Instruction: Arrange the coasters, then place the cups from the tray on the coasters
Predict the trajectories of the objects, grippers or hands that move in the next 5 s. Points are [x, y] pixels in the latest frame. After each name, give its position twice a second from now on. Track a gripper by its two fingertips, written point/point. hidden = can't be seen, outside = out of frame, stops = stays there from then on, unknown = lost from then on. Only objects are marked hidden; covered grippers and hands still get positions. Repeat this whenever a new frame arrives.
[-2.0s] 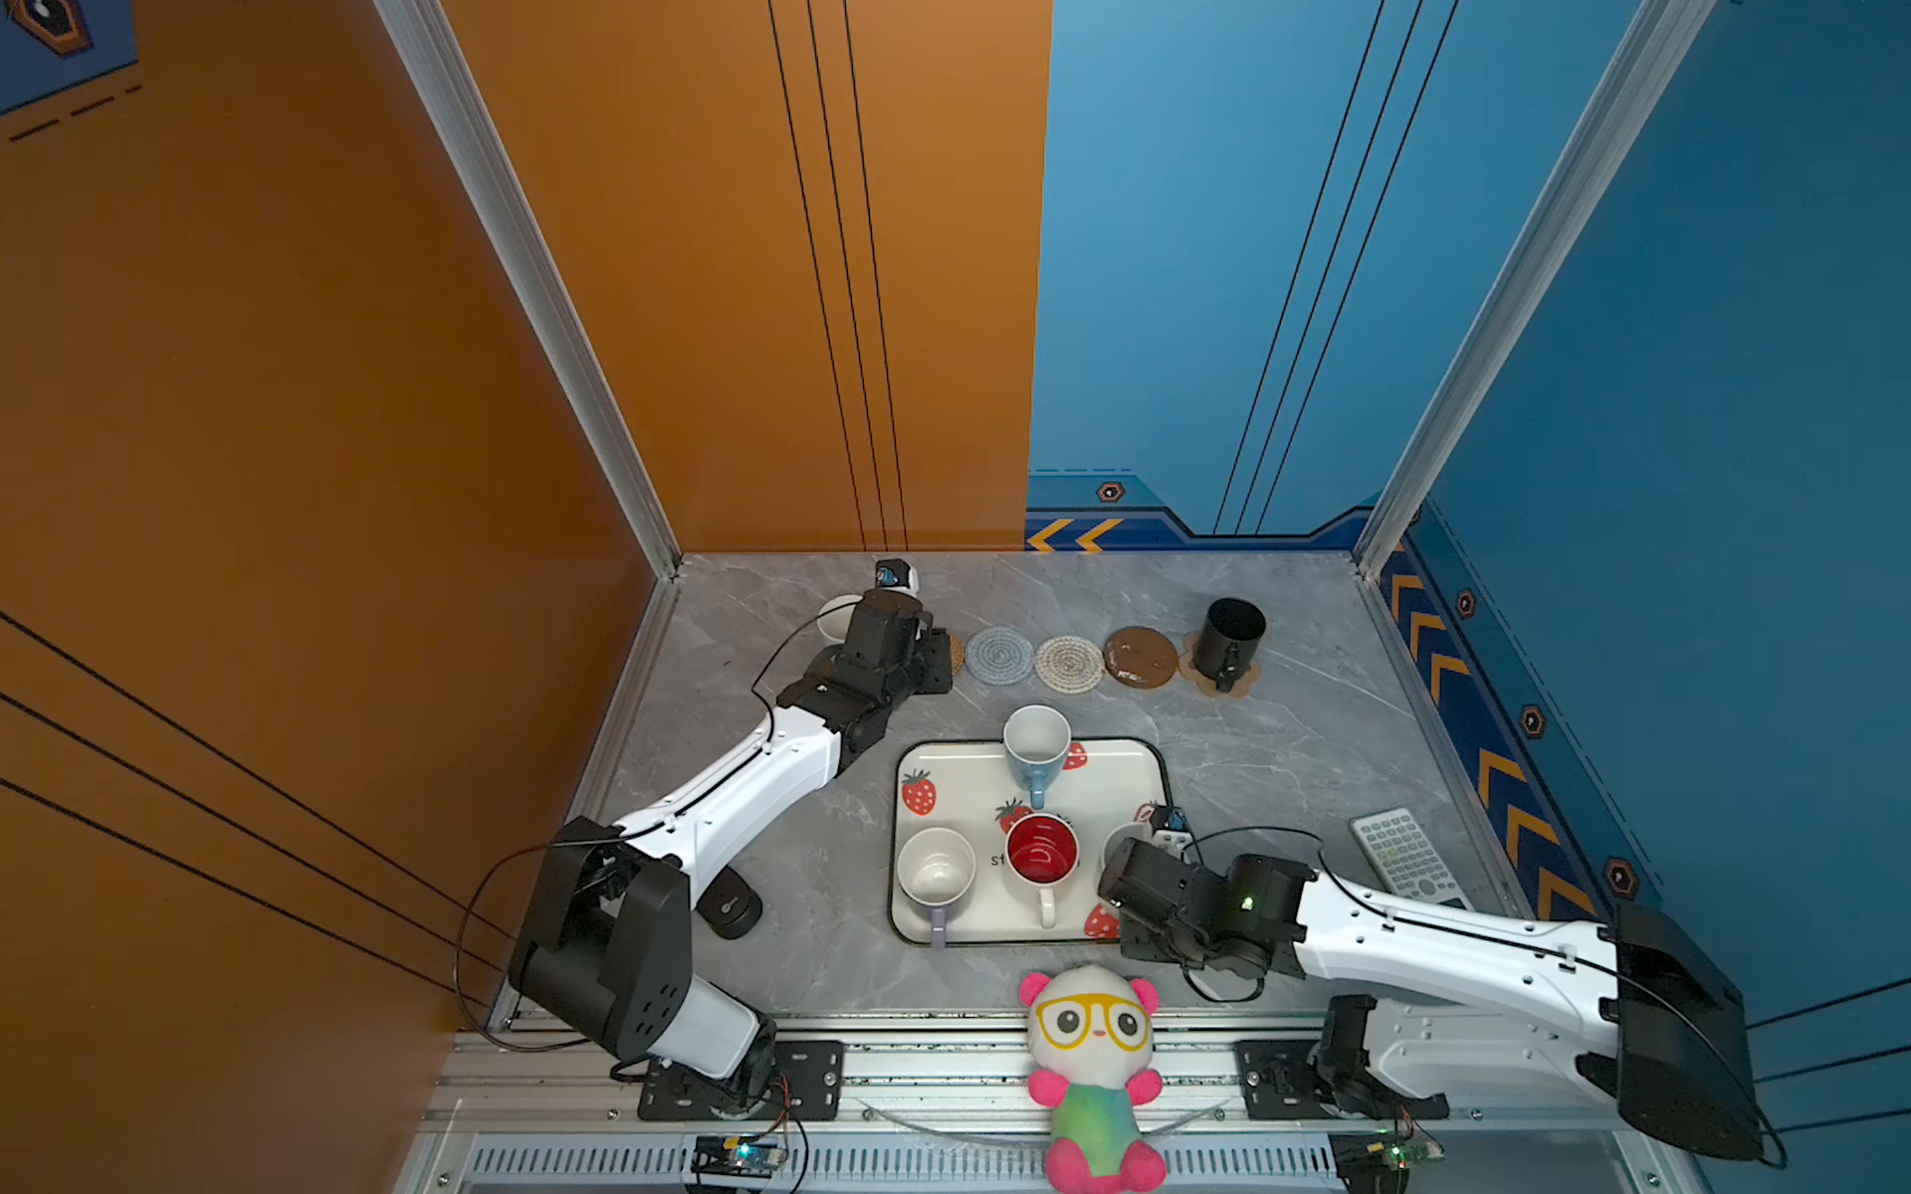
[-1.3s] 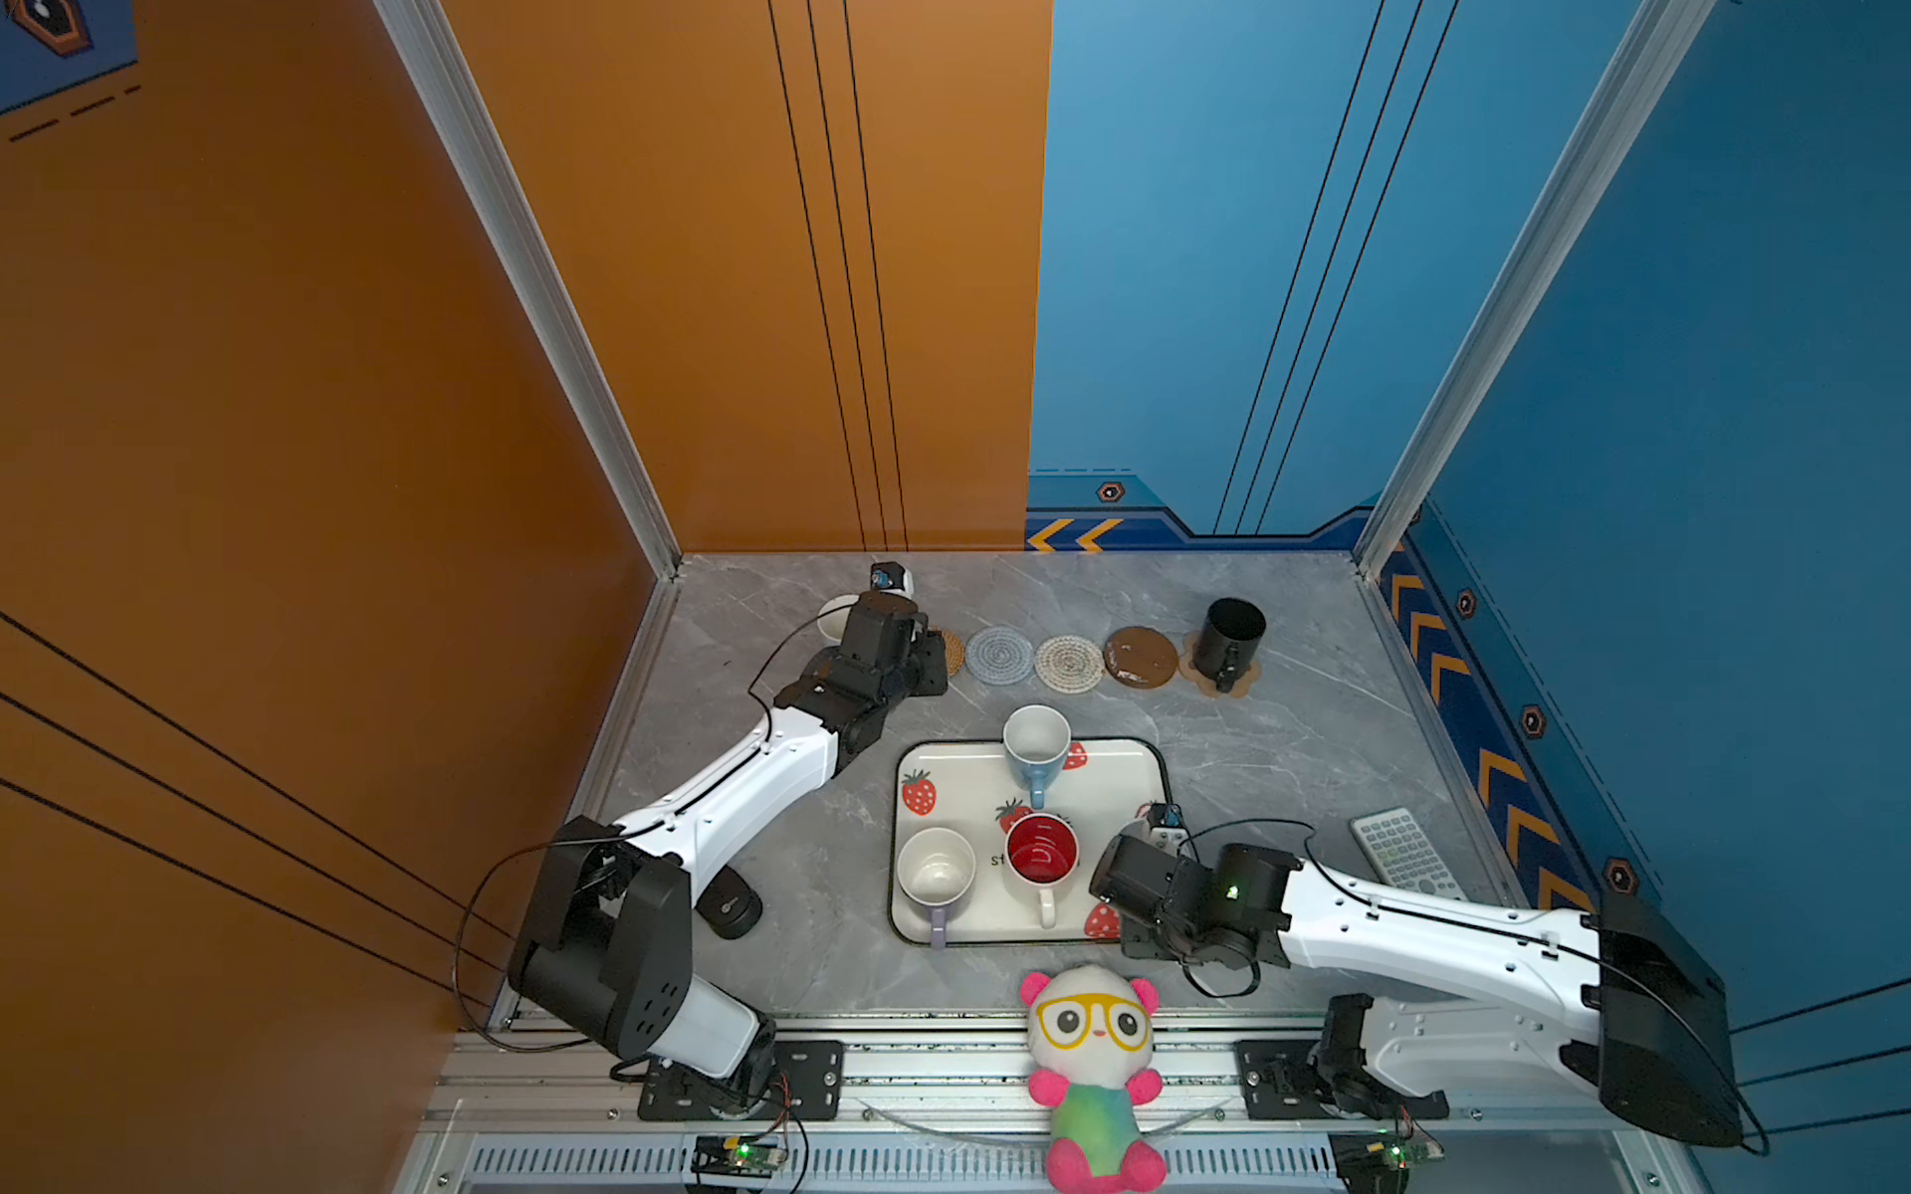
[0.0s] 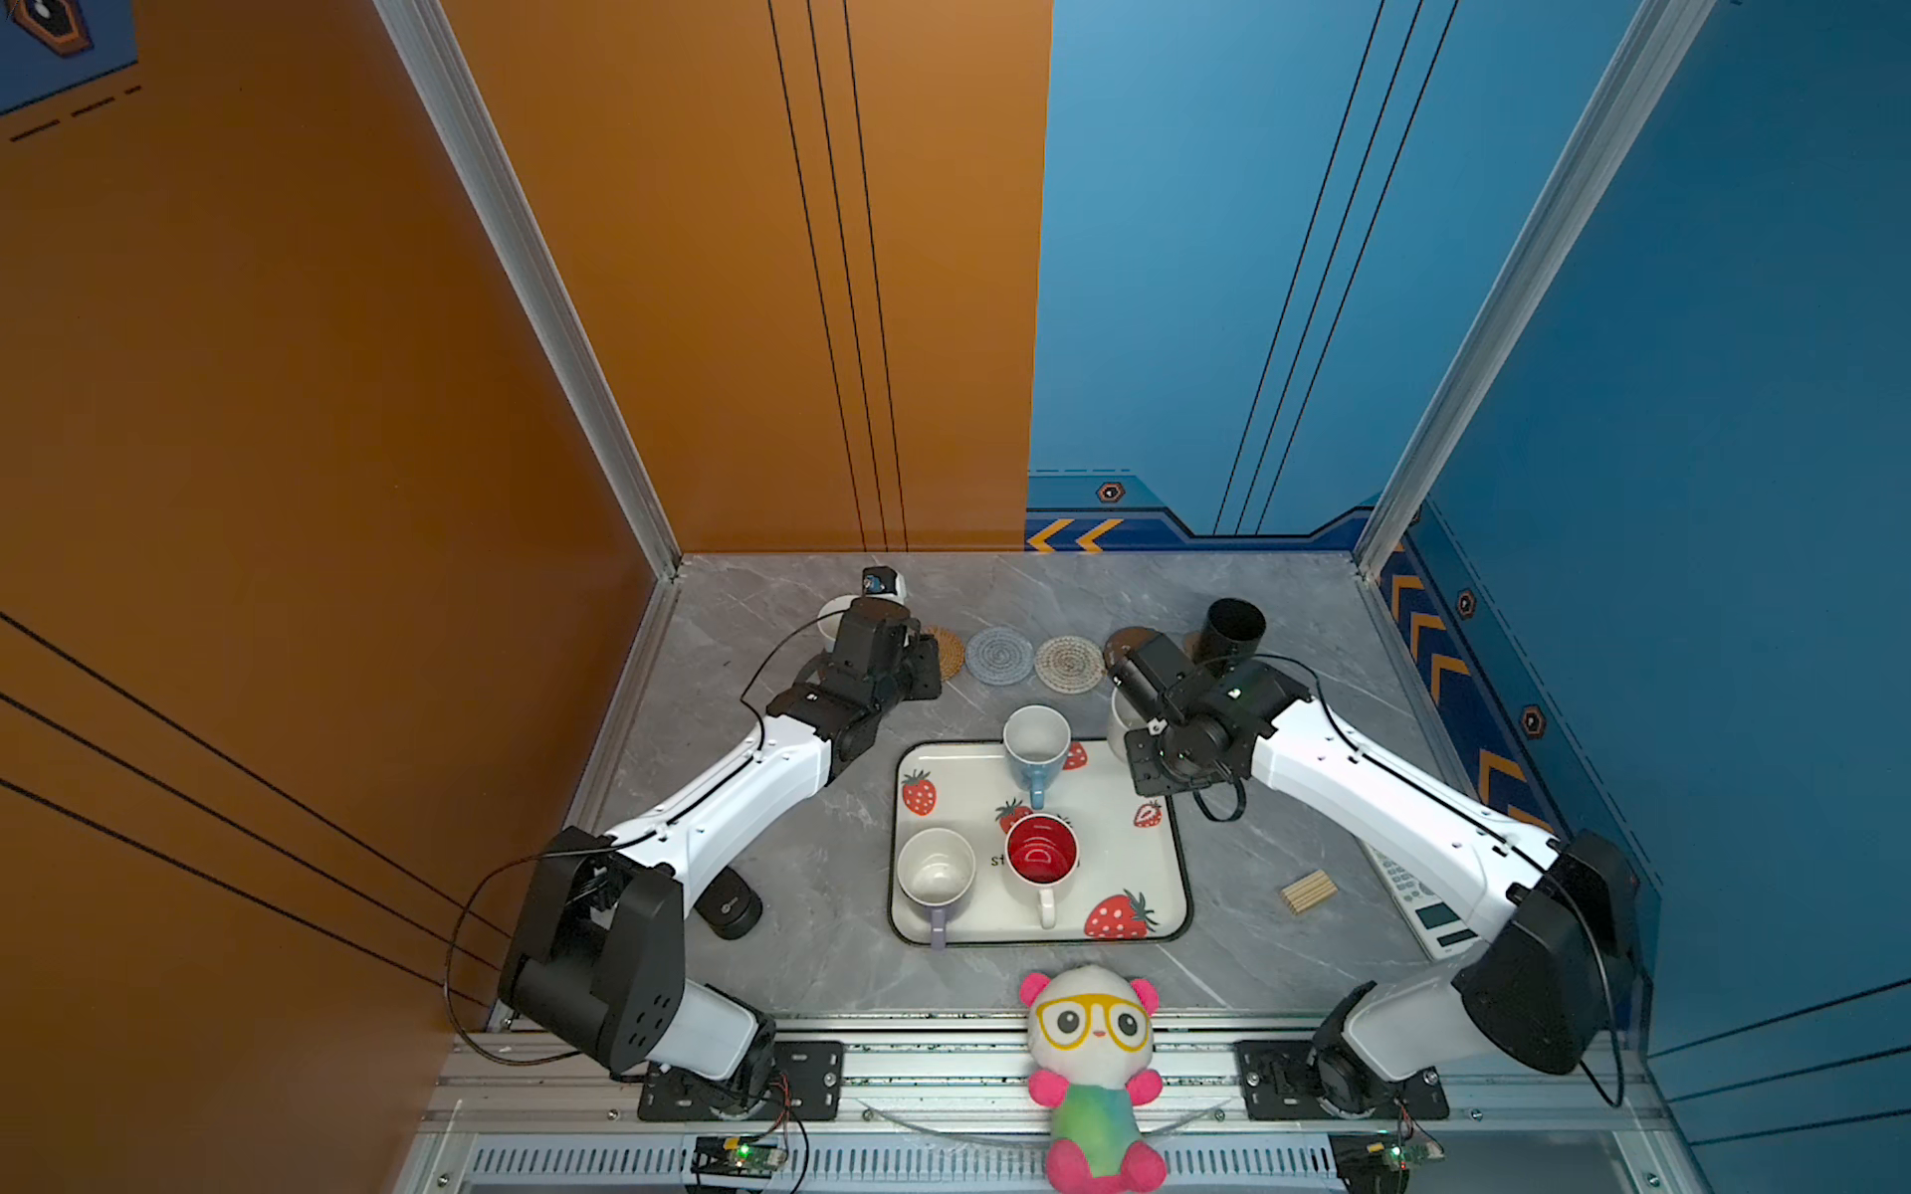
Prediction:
white mug: [1141, 710] [1138, 657] [1133, 627] [1136, 621] [1139, 624] stops
robot's right gripper: [1156, 771]/[1167, 769] [1149, 704]/[1159, 703] [1134, 661]/[1143, 661] [1140, 659]/[1150, 658] [1145, 659]/[1155, 659] [1149, 663]/[1158, 662] [1151, 664]/[1160, 663] [1151, 668]/[1160, 668] [1148, 665]/[1162, 664] [1135, 659]/[1180, 658] [1131, 610]/[1187, 609]

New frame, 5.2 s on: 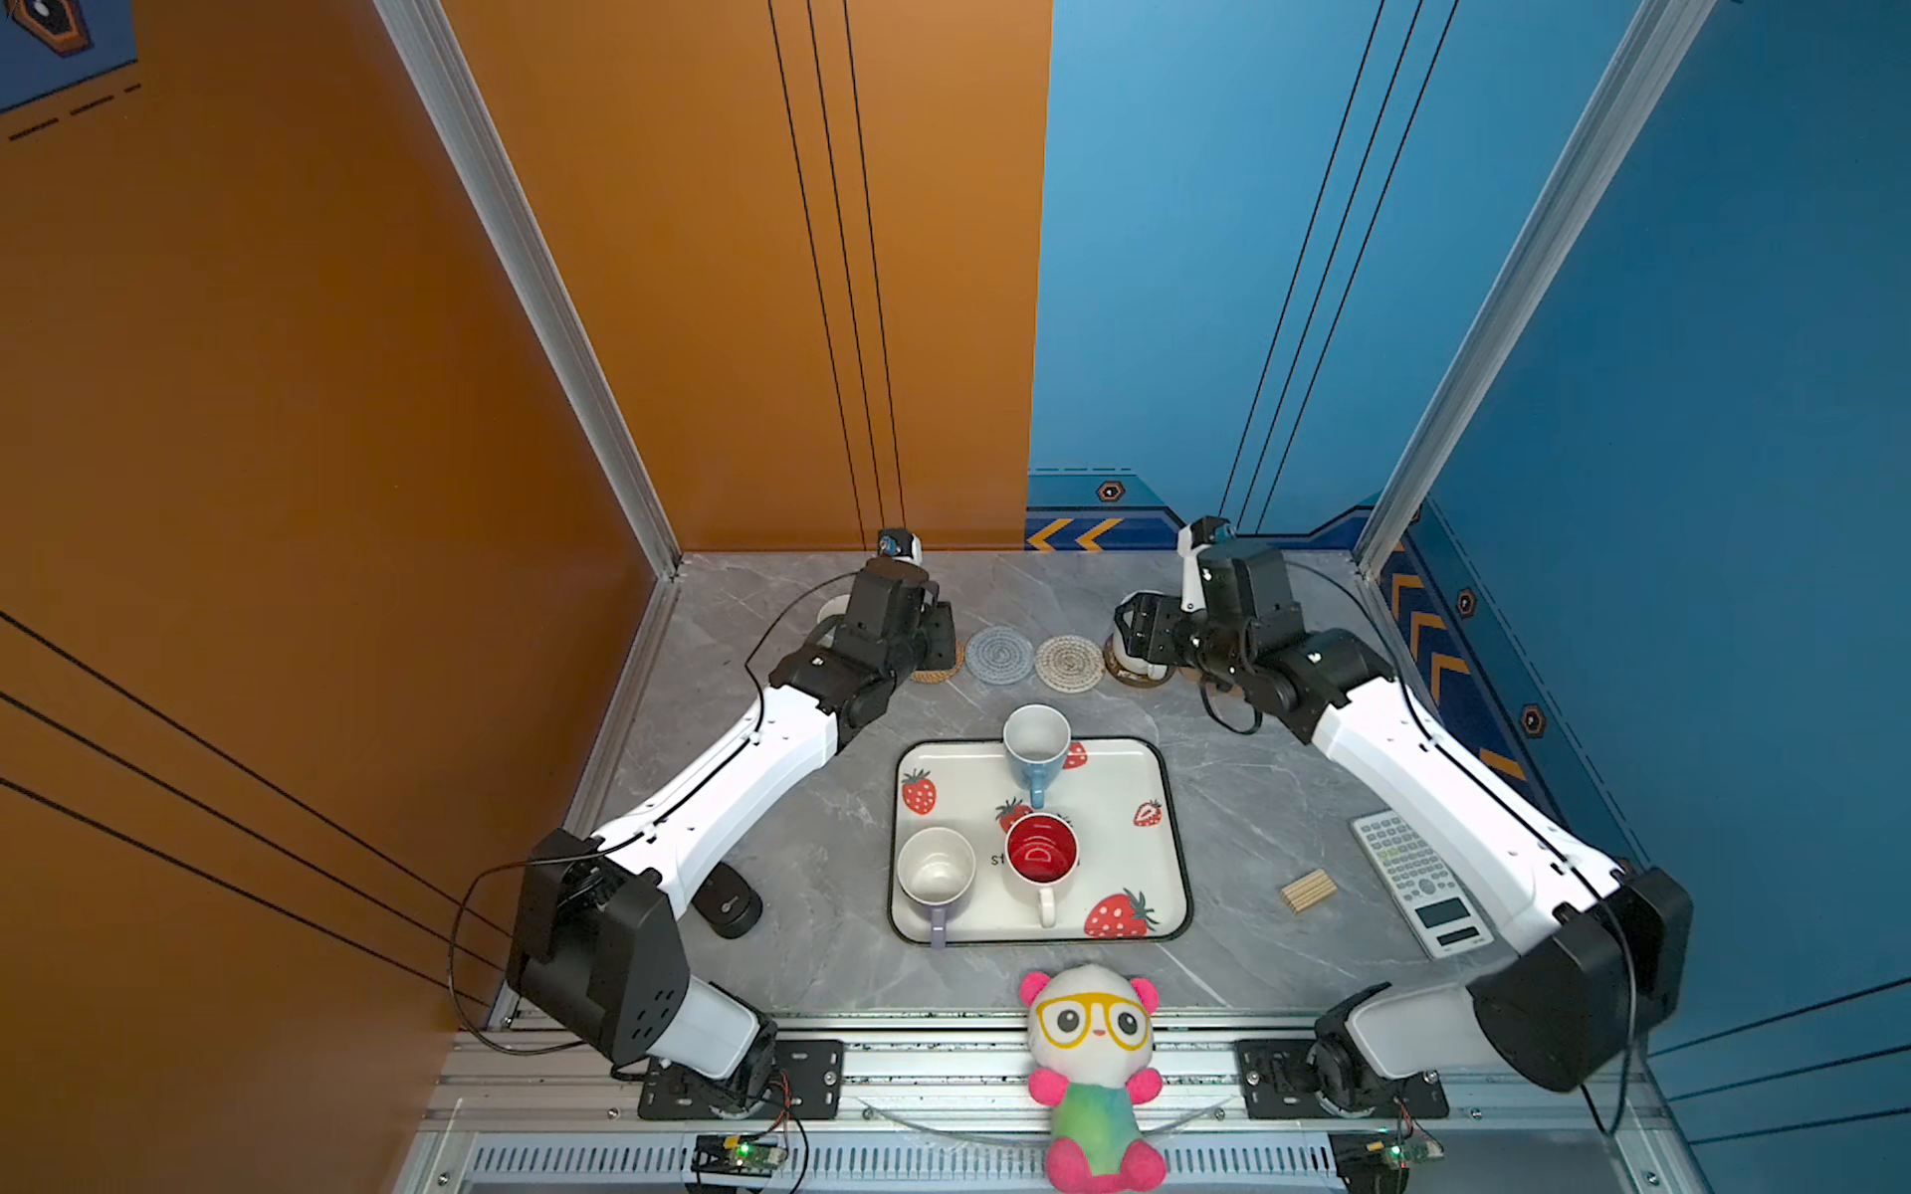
robot's left gripper: [916, 619]/[953, 618] [921, 687]/[965, 698] [896, 815]/[941, 834] [886, 912]/[938, 927] [909, 919]/[962, 923] [921, 923]/[962, 924] [925, 929]/[953, 930] [921, 930]/[939, 931] [931, 926]/[942, 926] [931, 924]/[943, 925] [941, 904]/[952, 905]
robot's right gripper: [1121, 615]/[1176, 621] [1088, 620]/[1130, 632] [1064, 634]/[1101, 646] [1047, 638]/[1083, 650] stops

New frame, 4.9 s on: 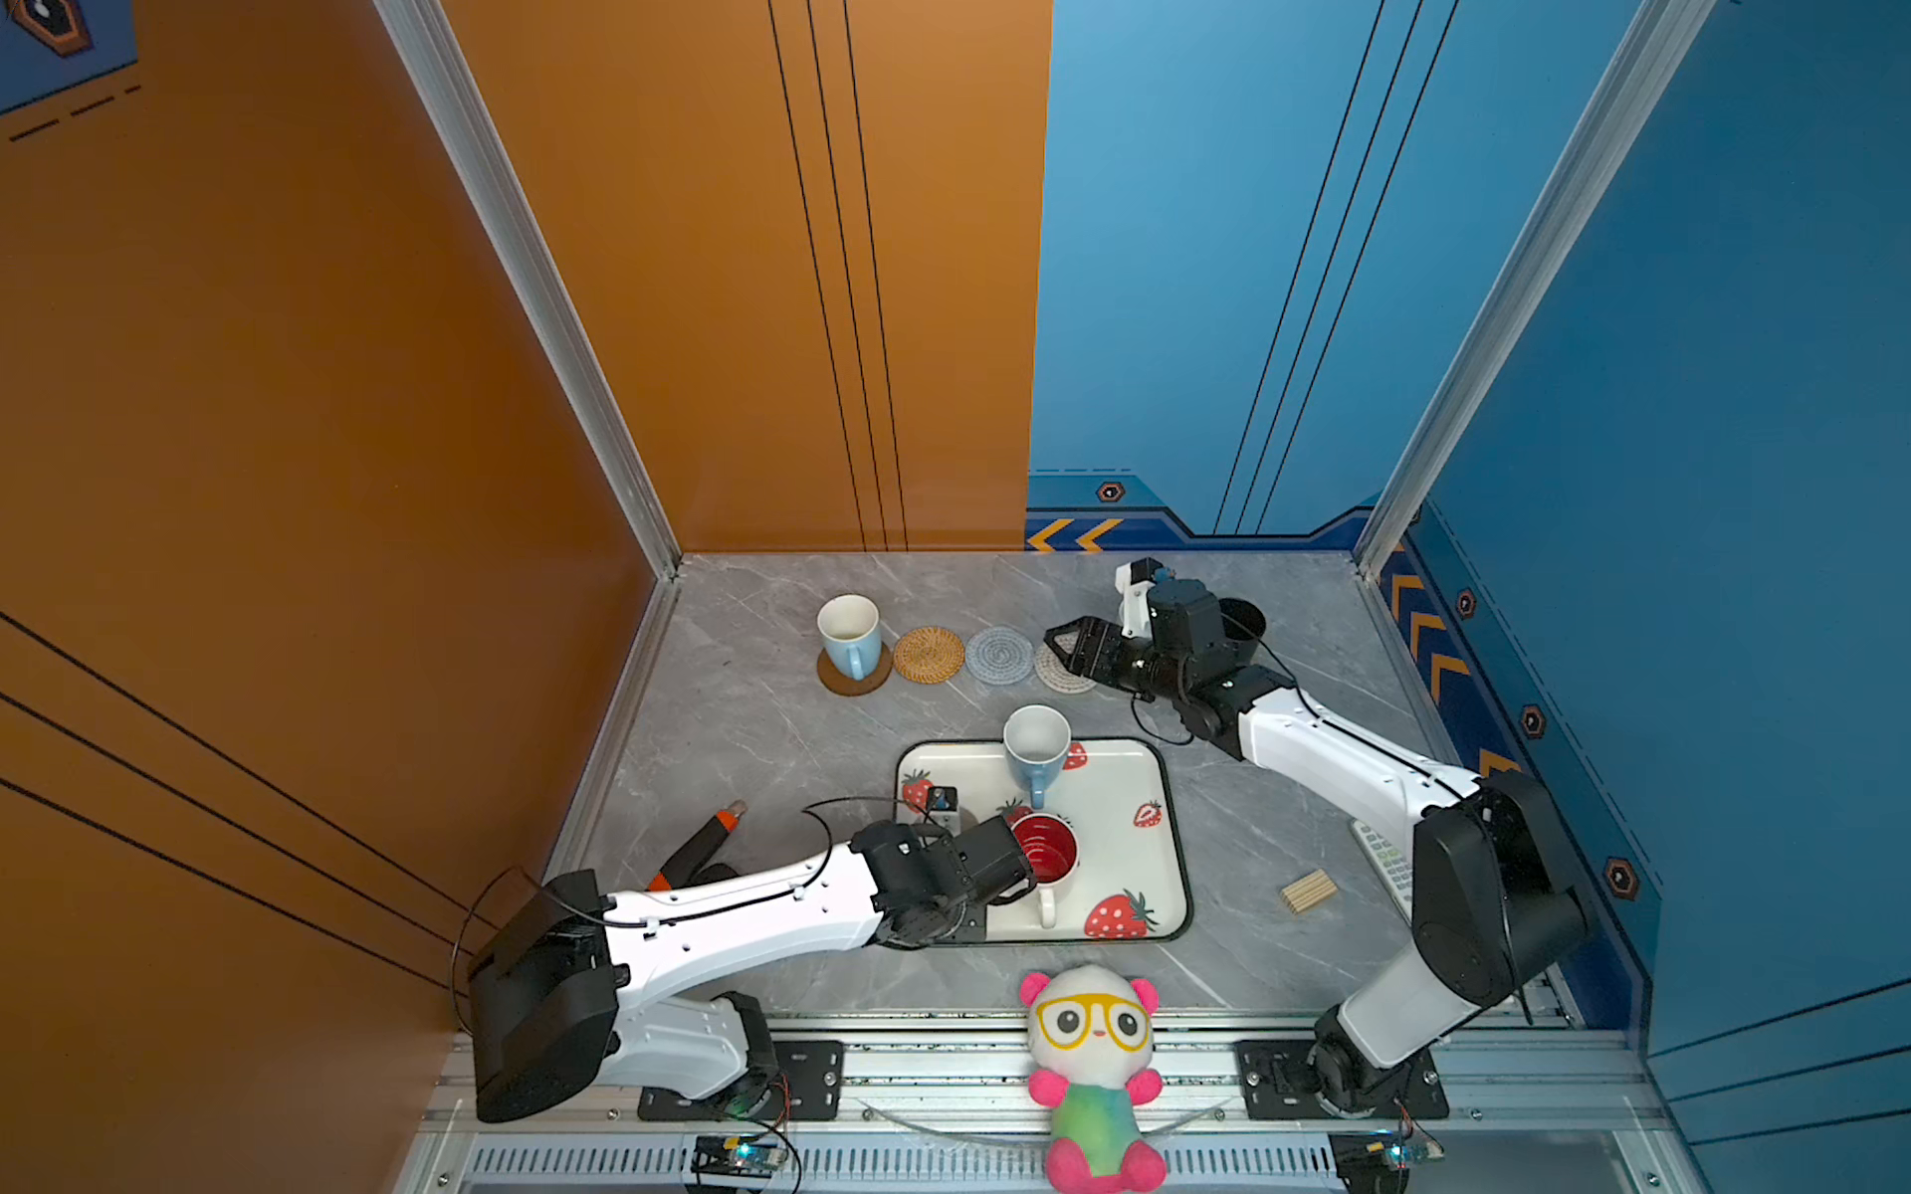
robot's left gripper: [942, 908]/[953, 908] [936, 858]/[947, 859] [933, 797]/[944, 798] [930, 753]/[940, 753] [929, 719]/[939, 720] [929, 675]/[938, 676] stops

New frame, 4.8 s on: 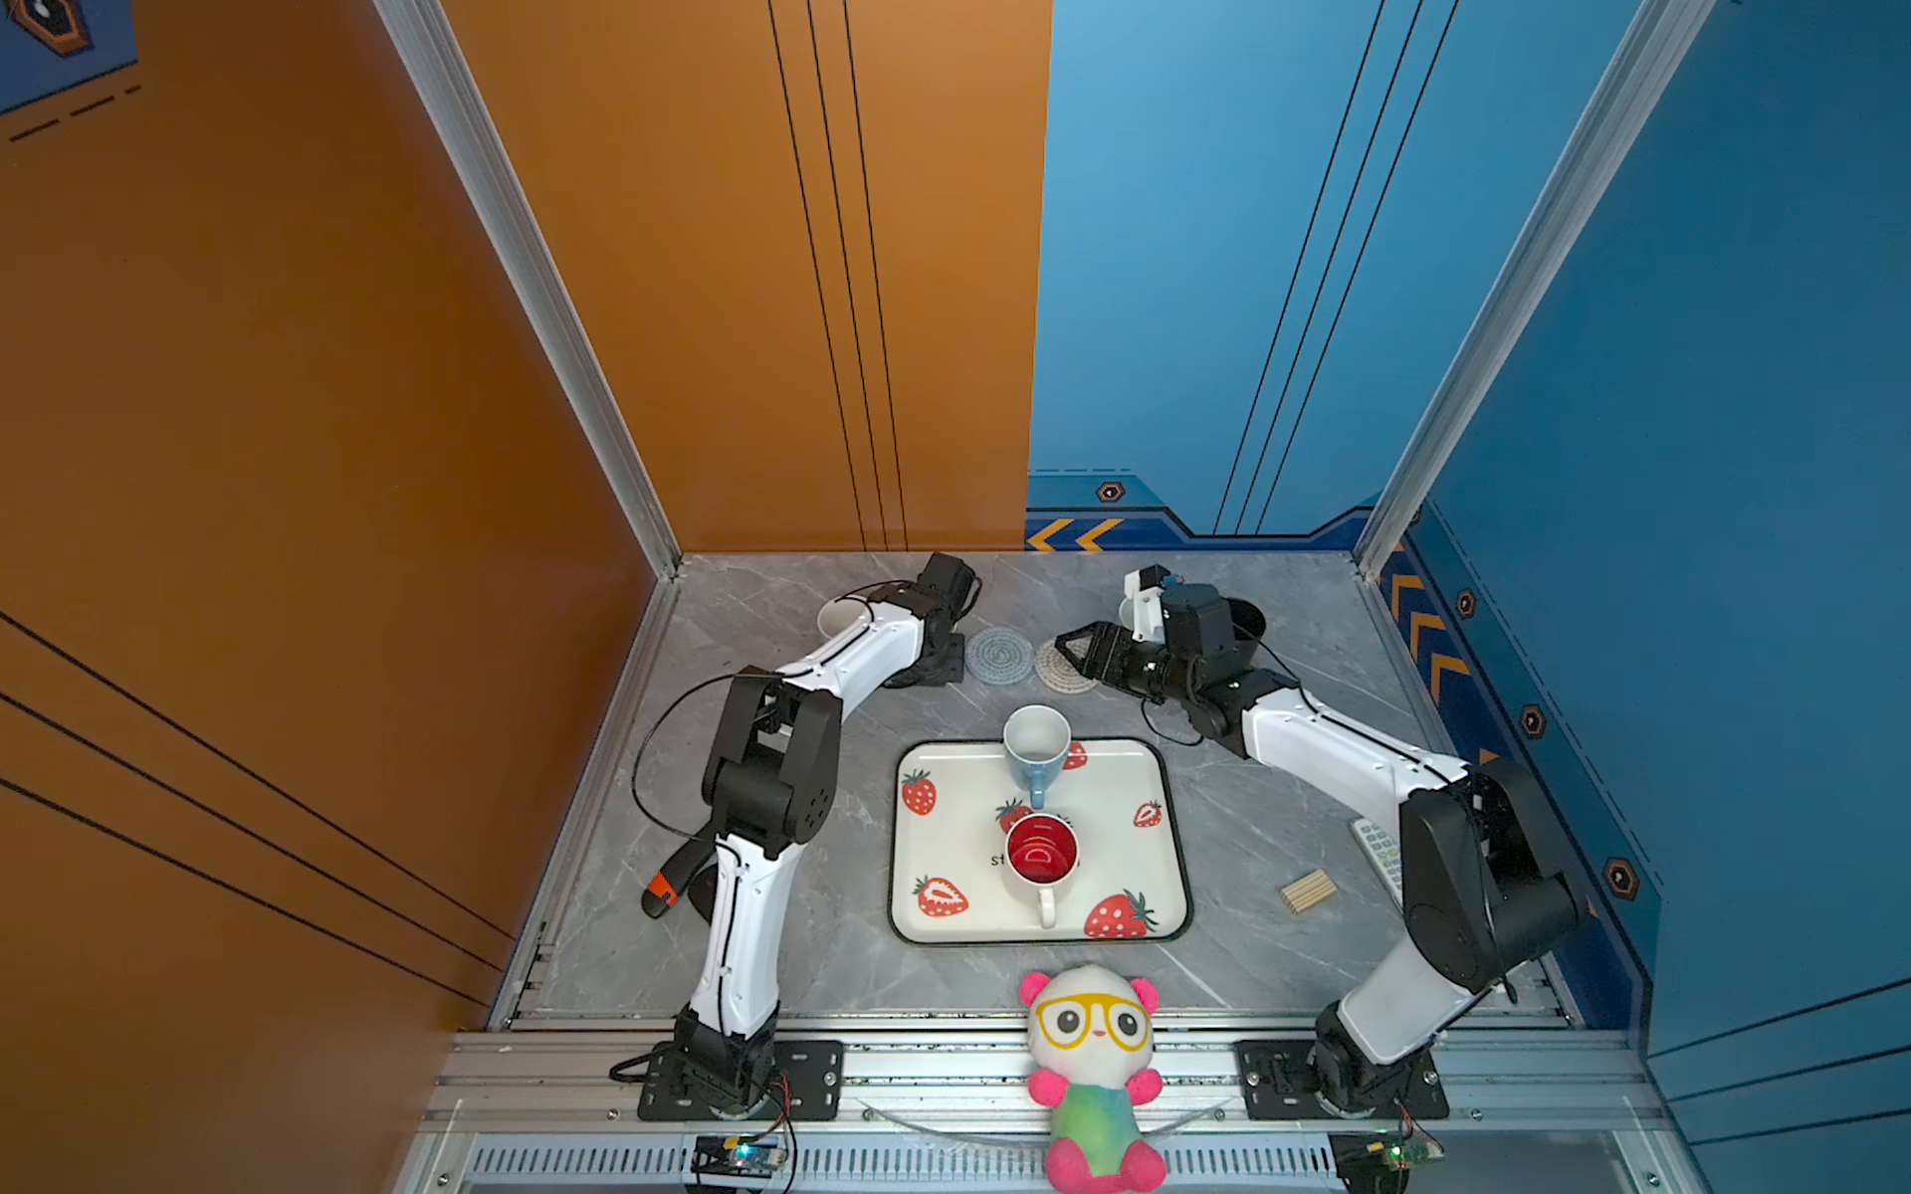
robot's left gripper: [922, 672]/[931, 672] [921, 671]/[930, 672] [923, 672]/[932, 673] [923, 672]/[932, 673] [918, 667]/[940, 667] [910, 639]/[937, 639] [929, 629]/[961, 629] [952, 642]/[984, 643] [947, 656]/[979, 656] stops
robot's right gripper: [1061, 642]/[1090, 655] [1061, 642]/[1090, 655] [1061, 642]/[1090, 654] [1061, 642]/[1090, 654] [1060, 643]/[1089, 656] [1058, 644]/[1088, 656] [1052, 649]/[1084, 660] [1046, 659]/[1084, 664] [1057, 739]/[1100, 732] [1049, 842]/[1093, 824] [1033, 898]/[1078, 873]

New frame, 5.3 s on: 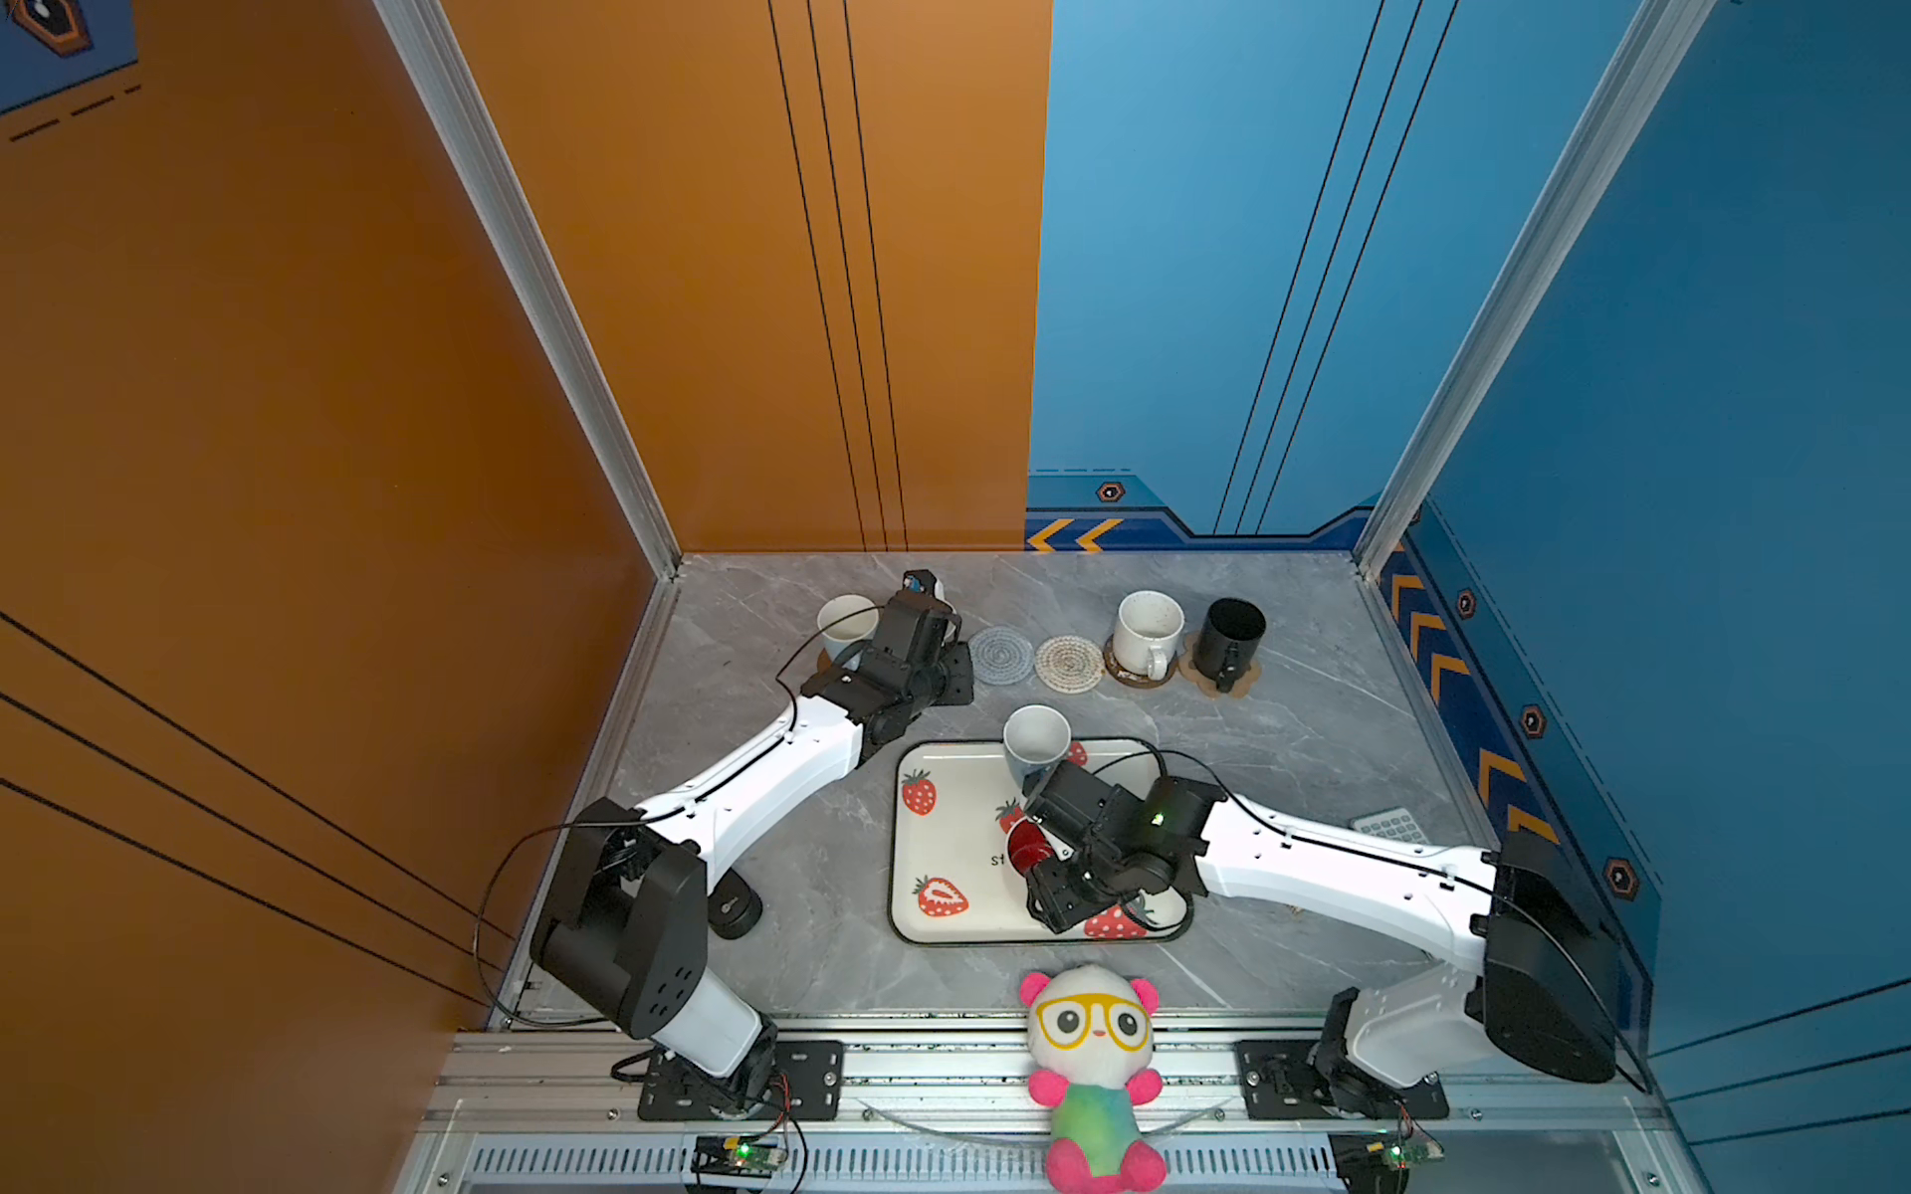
white mug with red interior: [1039, 857] [1039, 857] [1039, 857] [1038, 855] [1036, 854] [1042, 845] [1078, 833] [1124, 789] [1140, 732] [1124, 668] [1111, 630]
robot's right gripper: [1035, 909]/[1076, 888] [1041, 906]/[1069, 894] [1039, 908]/[1065, 898] [1041, 906]/[1053, 902] [1044, 904]/[1052, 902] [1053, 899]/[1061, 896] [1087, 894]/[1096, 891] [1132, 854]/[1141, 852] [1145, 781]/[1154, 780] [1121, 721]/[1129, 720] [1114, 671]/[1122, 670]

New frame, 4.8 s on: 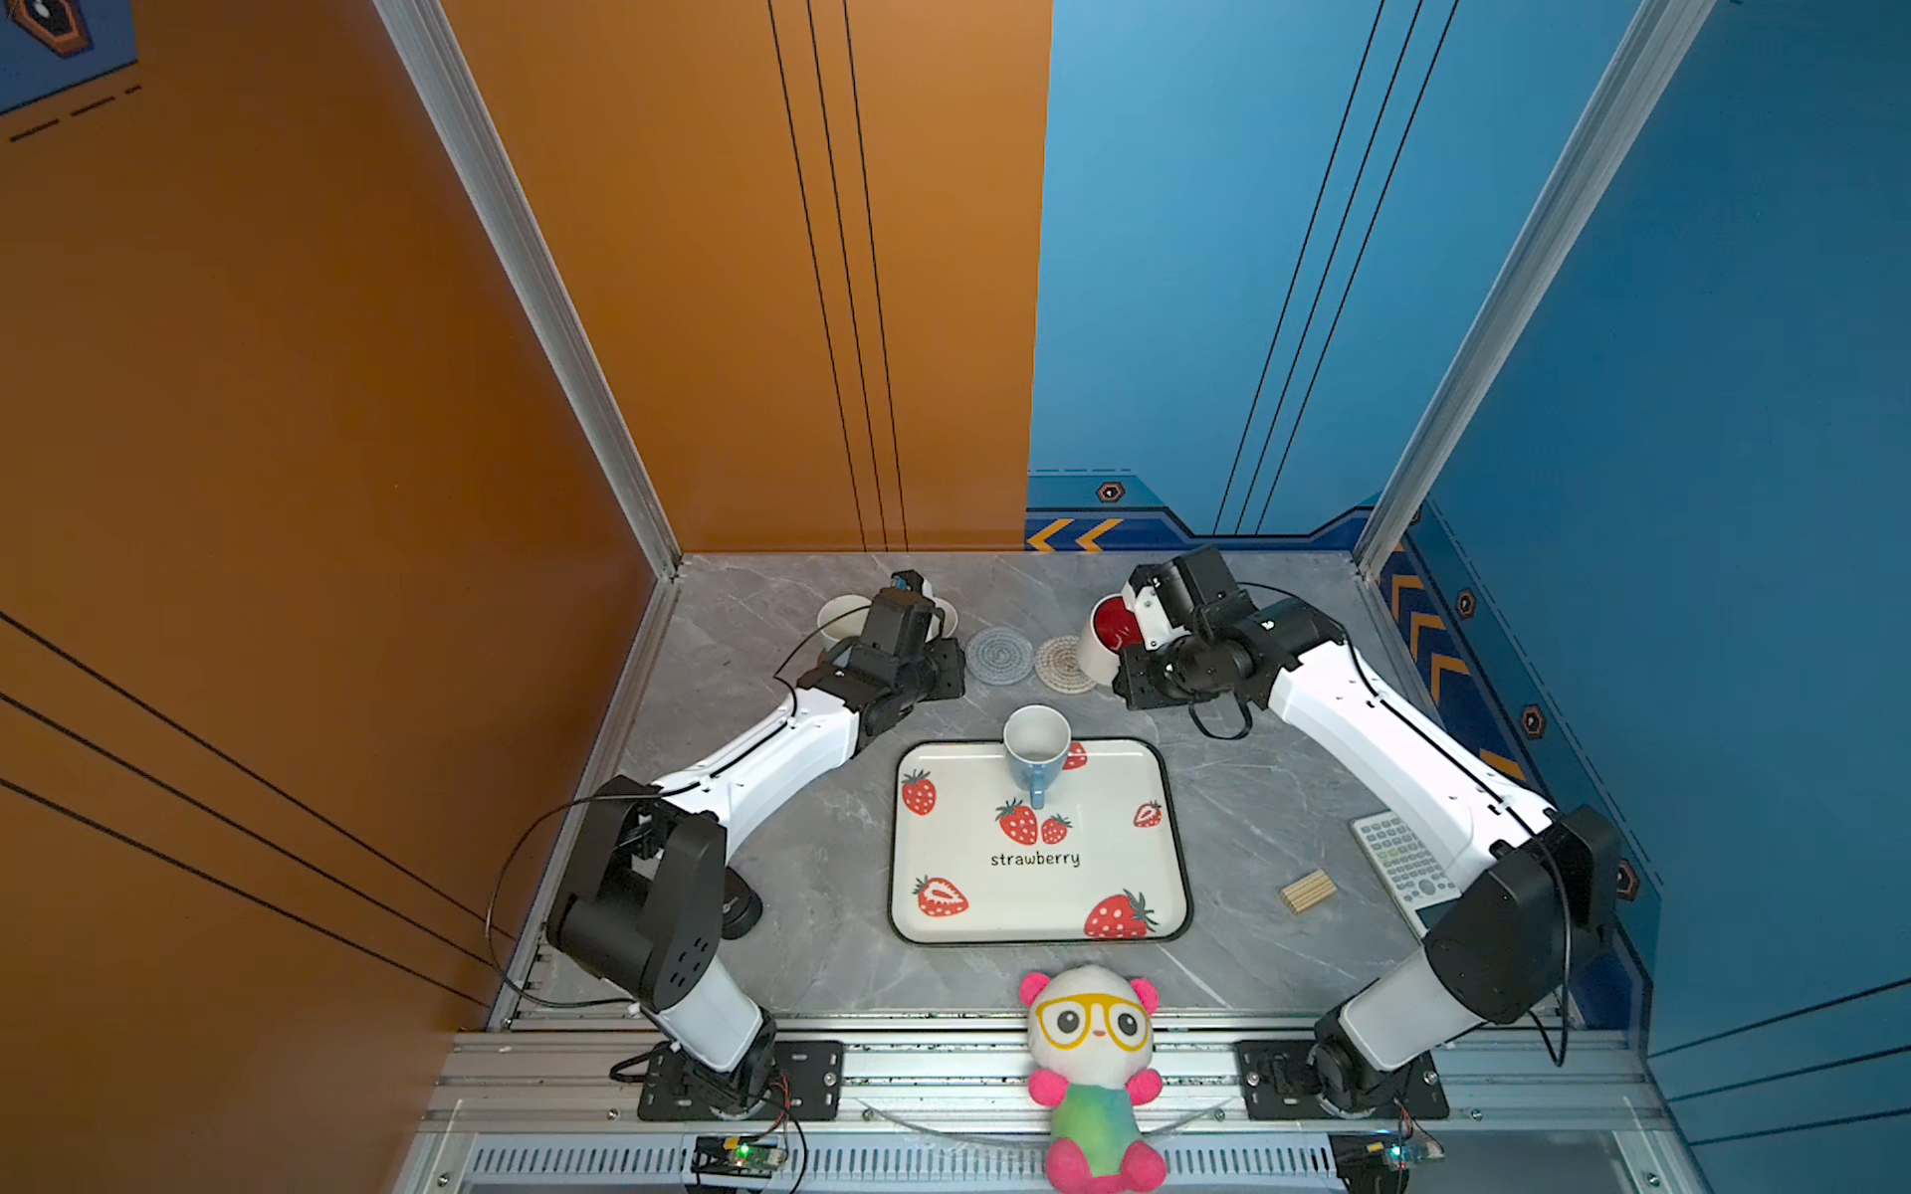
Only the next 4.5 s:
white mug with red interior: [1117, 636] [1102, 621] [1088, 611] [1078, 624] [1077, 630] stops
robot's right gripper: [1120, 686]/[1128, 685] [1107, 663]/[1115, 662] [1085, 646]/[1092, 646] [1078, 660]/[1084, 660] [1078, 667]/[1085, 666] [1078, 674]/[1085, 673] [1081, 675]/[1087, 674] [1081, 677]/[1087, 676] [1073, 675]/[1093, 672] [1069, 670]/[1100, 666]

